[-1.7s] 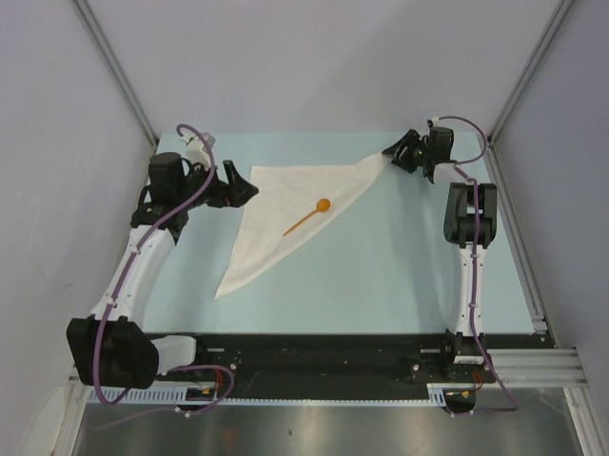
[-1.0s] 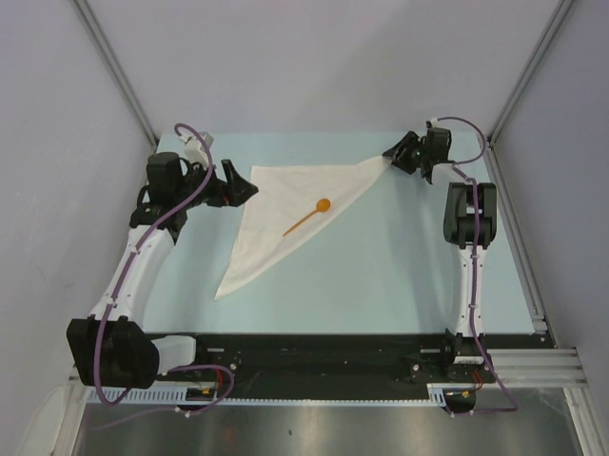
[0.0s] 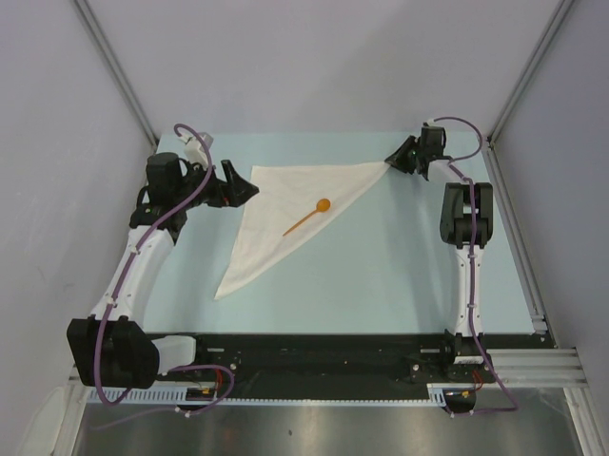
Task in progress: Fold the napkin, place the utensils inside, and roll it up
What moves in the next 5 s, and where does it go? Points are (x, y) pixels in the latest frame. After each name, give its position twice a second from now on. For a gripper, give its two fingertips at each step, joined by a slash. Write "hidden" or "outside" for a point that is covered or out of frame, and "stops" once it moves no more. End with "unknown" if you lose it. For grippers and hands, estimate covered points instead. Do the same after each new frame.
white cloth napkin: (288, 211) (287, 212) (285, 213) (281, 216) stops
robot's left gripper: (234, 187)/(257, 188) (235, 188)/(257, 189) (235, 187)/(257, 189) (234, 186)/(256, 188) (234, 185)/(256, 188) (235, 185)/(257, 188) (235, 185)/(257, 188) (192, 183)/(218, 177) (175, 187)/(200, 176) stops
robot's right gripper: (386, 161)/(388, 163) (380, 167)/(380, 167) (352, 149)/(352, 149) (305, 185)/(305, 185) (288, 204)/(288, 204) (279, 212)/(279, 213) (272, 233)/(285, 228) (245, 293)/(256, 270) (235, 305)/(241, 282) (227, 293)/(230, 279) (228, 286)/(228, 286)

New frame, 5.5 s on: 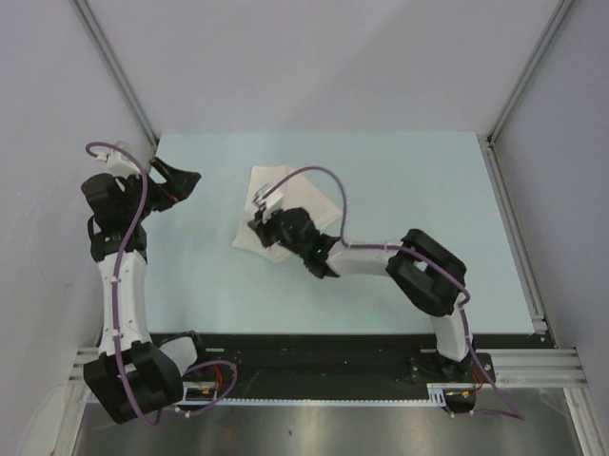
white cloth napkin: (284, 214) (286, 209) (287, 208) (287, 208) (287, 208) (287, 208) (288, 209) (293, 215) (306, 230) (319, 244) (320, 244)
robot's left gripper: (176, 184)/(197, 174) (178, 185)/(199, 175) (179, 185)/(200, 175) (181, 185)/(201, 175) (182, 185)/(201, 175) (183, 185)/(202, 175) (183, 185)/(202, 175) (185, 188)/(203, 177) (252, 237)/(270, 230) (273, 272)/(287, 264) (280, 279)/(291, 273)
robot's right gripper: (249, 224)/(249, 224) (297, 208)/(297, 208) (314, 208)/(314, 208) (320, 211)/(320, 211) (317, 209)/(334, 209) (325, 189)/(346, 190) (321, 202)/(333, 203) (332, 216)/(332, 216) (350, 260)/(350, 260) (349, 269)/(362, 272) (357, 272)/(364, 274)

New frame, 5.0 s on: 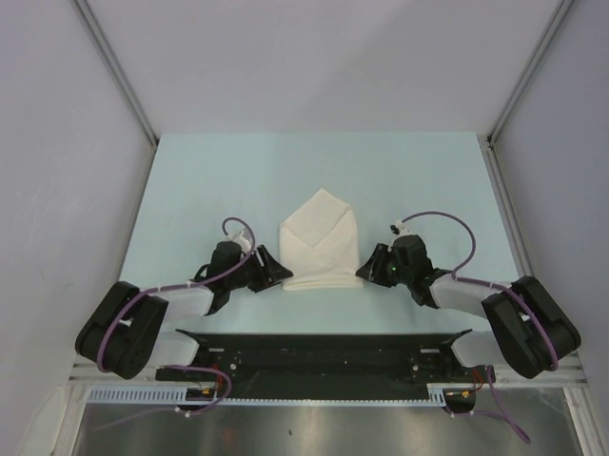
robot's left gripper: (281, 279)/(292, 273) (284, 282)/(293, 278) (292, 283)/(292, 283) (296, 275)/(296, 275) (292, 276)/(292, 276) (291, 276)/(291, 276) (289, 274)/(289, 274) (289, 274)/(289, 274) (272, 267)/(285, 260) (251, 265)/(269, 261) (270, 282)/(287, 283)
robot's right gripper: (357, 272)/(364, 274) (356, 274)/(362, 276) (357, 274)/(367, 276) (321, 278)/(342, 261) (289, 297)/(304, 274) (292, 291)/(305, 271) (309, 281)/(320, 268) (320, 278)/(320, 278) (313, 279)/(313, 279) (305, 279)/(305, 279) (306, 281)/(306, 281)

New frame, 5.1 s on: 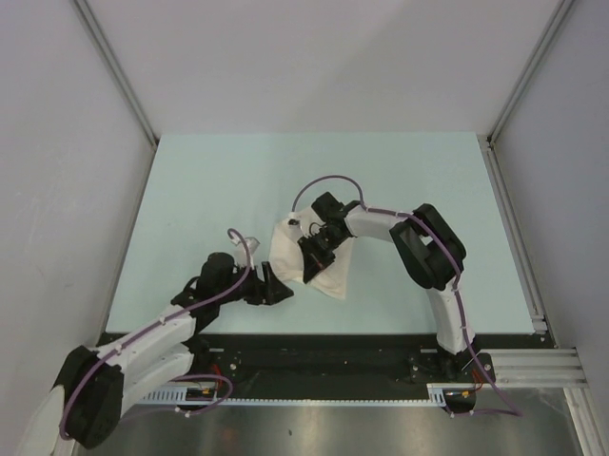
white cloth napkin: (315, 249) (315, 249) (315, 249) (315, 249) (316, 248) (317, 247) (316, 252) (314, 260) stops
robot's left gripper: (276, 290)/(292, 291) (290, 281)/(305, 284) (291, 272)/(307, 274) (289, 269)/(306, 271) (292, 268)/(307, 269) (289, 267)/(304, 267) (289, 266)/(304, 266) (265, 236)/(285, 234) (254, 261)/(275, 259) (256, 275)/(275, 272) (272, 294)/(289, 289)
robot's right gripper: (306, 281)/(306, 281) (306, 281)/(306, 281) (306, 281)/(306, 281) (306, 281)/(306, 281) (309, 284)/(316, 280) (317, 297)/(327, 287) (323, 286)/(323, 286) (313, 303)/(313, 303) (316, 299)/(316, 299) stops

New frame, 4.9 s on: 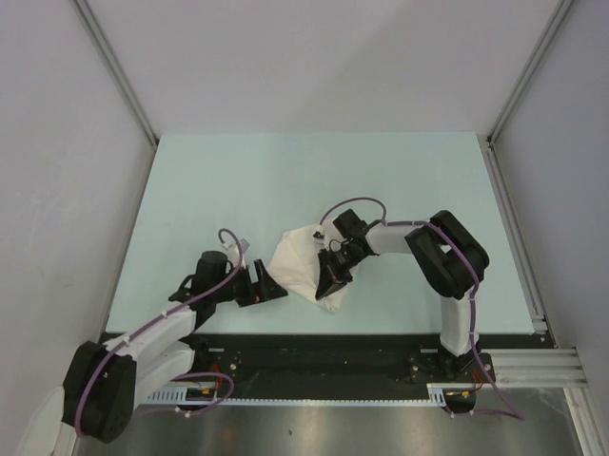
robot's left gripper: (269, 297)/(286, 292) (279, 280)/(294, 275) (284, 271)/(297, 266) stops
robot's right gripper: (318, 297)/(318, 297) (318, 297)/(318, 297) (318, 297)/(318, 297) (317, 298)/(317, 298) (315, 291)/(323, 291) (318, 307)/(331, 297) (330, 299)/(330, 299) (333, 293)/(333, 293) (328, 293)/(346, 282) (333, 309)/(354, 301) (337, 301)/(351, 298)

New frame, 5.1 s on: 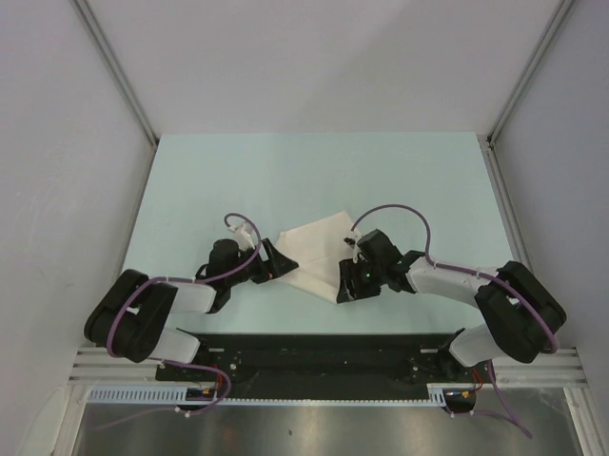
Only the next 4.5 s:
robot's left gripper: (279, 269)/(296, 263) (278, 269)/(295, 263) (276, 268)/(293, 262) (278, 267)/(295, 261) (279, 267)/(296, 261) (279, 266)/(296, 260) (277, 265)/(295, 258) (248, 258)/(269, 248) (247, 273)/(268, 267) (256, 276)/(269, 270)
robot's right gripper: (338, 300)/(351, 297) (342, 297)/(345, 296) (337, 293)/(355, 291) (302, 293)/(320, 271) (299, 299)/(308, 279) (306, 285)/(311, 275) (307, 281)/(307, 281) (304, 286)/(304, 286) stops

